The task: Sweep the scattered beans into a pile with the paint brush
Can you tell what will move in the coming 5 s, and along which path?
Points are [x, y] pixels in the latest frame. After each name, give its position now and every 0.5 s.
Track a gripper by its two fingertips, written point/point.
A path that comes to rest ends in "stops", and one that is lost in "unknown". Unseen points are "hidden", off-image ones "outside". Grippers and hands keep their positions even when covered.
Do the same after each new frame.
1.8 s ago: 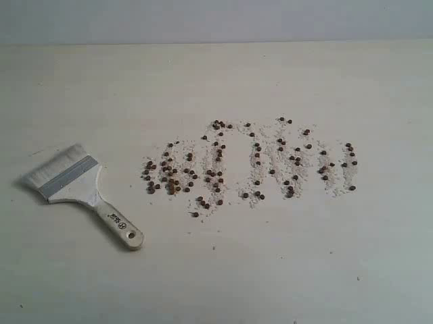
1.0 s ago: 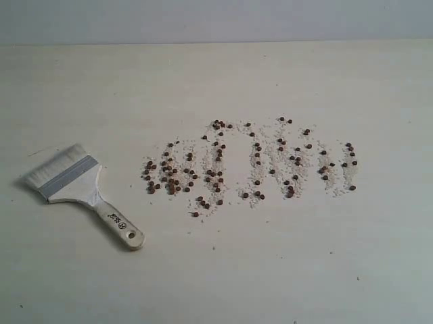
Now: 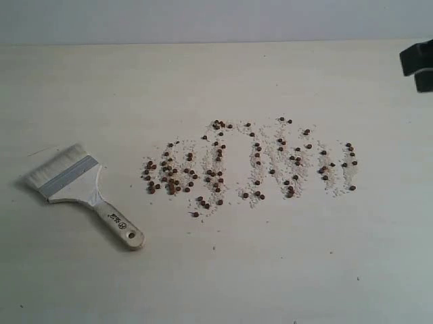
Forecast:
right gripper: [402, 65]/[417, 82] [261, 126]/[281, 140] [182, 166]/[212, 168] [123, 199]/[157, 193] [97, 204]/[130, 195] [83, 205]/[116, 197] [78, 213]/[109, 196] [85, 217]/[114, 187] [87, 222]/[114, 191] [90, 224]/[114, 193] [94, 220]/[109, 198]

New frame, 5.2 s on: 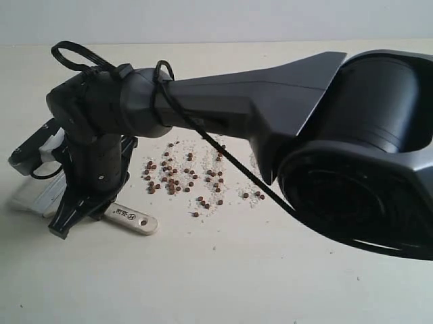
white paint brush: [78, 200] [84, 173] [94, 185] [94, 191] [97, 194] [101, 196] [115, 188] [132, 178] [120, 191] [117, 196] [118, 198]
right gripper: [96, 217]/[105, 201] [91, 178]/[100, 166] [107, 199]/[115, 185] [109, 205]/[118, 190] [112, 208]/[121, 193] [119, 214]/[128, 197] [129, 201]/[137, 186] [139, 184]/[147, 171] [135, 207]/[144, 192] [133, 213]/[143, 197] [132, 216]/[143, 197]

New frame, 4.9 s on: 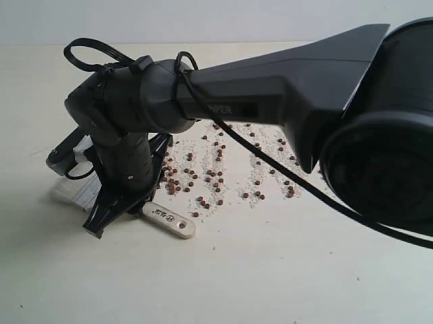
white paint brush: [118, 198] [117, 198] [119, 197] [121, 196] [121, 195] [121, 195] [123, 195] [121, 180] [115, 150] [138, 127] [226, 114]
right gripper: [133, 215]/[143, 198] [127, 217]/[141, 191] [126, 218]/[140, 190] [126, 217]/[140, 189] [127, 213]/[141, 188] [129, 213]/[141, 188] [133, 210]/[141, 191] [131, 196]/[138, 179] [121, 162]/[129, 146] [147, 142]/[155, 127] [246, 139]/[254, 119]

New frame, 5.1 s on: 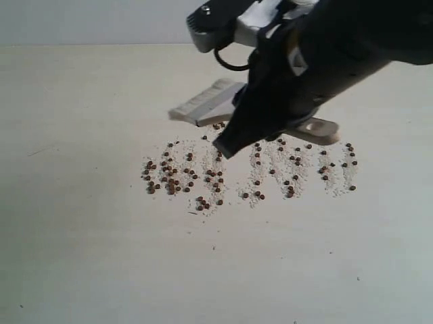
white paint brush: [247, 112] [277, 127] [308, 141] [280, 135] [255, 129] [236, 118] [218, 108] [217, 109] [216, 109] [213, 108] [212, 107]
right gripper: [269, 138]/[277, 118] [297, 147]/[303, 129] [325, 155]/[329, 139] [286, 150]/[291, 133] [252, 144]/[258, 126] [234, 134]/[240, 116] [215, 124]/[222, 107] [214, 125]/[221, 108] [214, 125]/[221, 108] [212, 124]/[231, 111] [203, 112]/[230, 100]
left gripper: outside outside outside outside [87, 59]/[90, 75] [128, 73]/[134, 101] [169, 87]/[177, 128] [174, 90]/[183, 131] [177, 87]/[185, 126] [183, 99]/[187, 121] [186, 105]/[190, 121]

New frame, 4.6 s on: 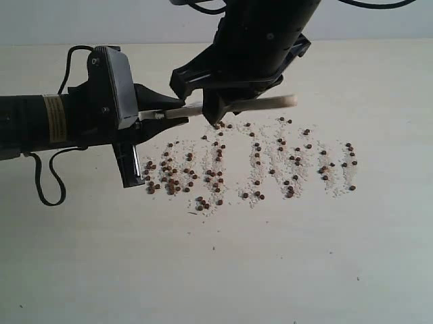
white paint brush: [212, 108] [212, 106] [204, 100] [186, 86] [181, 85] [184, 92] [184, 96] [181, 95] [171, 89] [154, 81] [154, 80]
right gripper: [212, 124]/[234, 112] [201, 109]/[229, 97] [195, 100]/[227, 88] outside outside outside [193, 2]/[200, 0] [189, 0]/[196, 0] outside [257, 52]/[256, 37] [223, 41]/[231, 19]
left gripper: [184, 103]/[188, 119] [187, 106]/[190, 121] [183, 107]/[187, 120] [169, 106]/[175, 115] [165, 111]/[171, 119] [167, 121]/[173, 129] [168, 127]/[174, 135] [168, 127]/[174, 135] [157, 120]/[164, 128] [142, 110]/[148, 118] [141, 109]/[148, 117]

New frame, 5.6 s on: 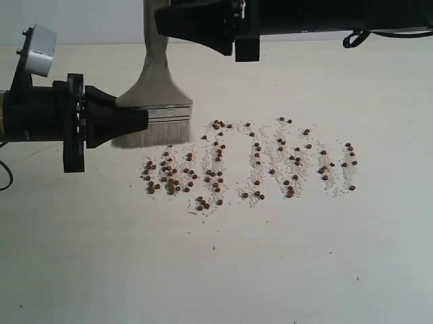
white paint brush: [154, 82] [154, 84] [154, 81] [156, 81] [168, 78] [174, 77] [181, 76] [184, 73] [187, 71] [235, 61] [270, 77]
right gripper: [156, 22]/[170, 3] [131, 20]/[129, 9] [127, 14]/[124, 3] [125, 12]/[123, 2] [143, 1]/[142, 0] [149, 1]/[149, 0] [156, 1]/[156, 0] [157, 1]/[157, 0] [158, 0]/[158, 0] outside [229, 5]/[231, 0]
left gripper: [141, 112]/[147, 119] [142, 114]/[148, 122] [141, 111]/[147, 119] [139, 106]/[149, 122] [139, 103]/[144, 122] [133, 94]/[137, 108] [127, 86]/[129, 93] [138, 93]/[140, 100] [149, 100]/[150, 107] [87, 87]/[90, 94] [62, 90]/[65, 100]

